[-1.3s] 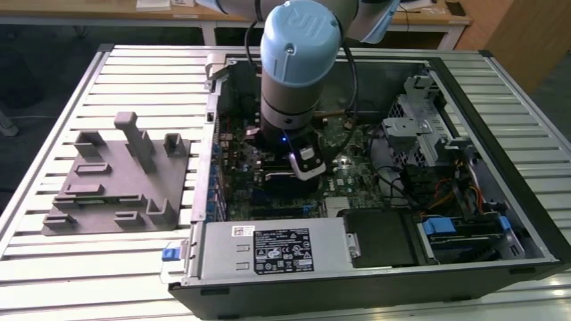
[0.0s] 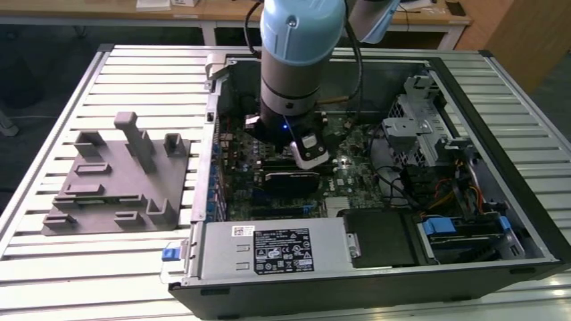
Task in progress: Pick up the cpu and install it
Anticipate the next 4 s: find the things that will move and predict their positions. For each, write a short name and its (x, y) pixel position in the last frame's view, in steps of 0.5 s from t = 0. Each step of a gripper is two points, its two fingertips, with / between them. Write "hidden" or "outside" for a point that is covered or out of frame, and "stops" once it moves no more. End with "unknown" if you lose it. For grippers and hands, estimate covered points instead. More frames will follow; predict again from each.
gripper: (279, 153)/(279, 153) (279, 153)/(279, 153) (280, 155)/(280, 155) (281, 153)/(281, 153) (285, 151)/(285, 151) (286, 148)/(286, 148) (287, 145)/(287, 145) (290, 145)/(289, 145) (295, 146)/(295, 145)

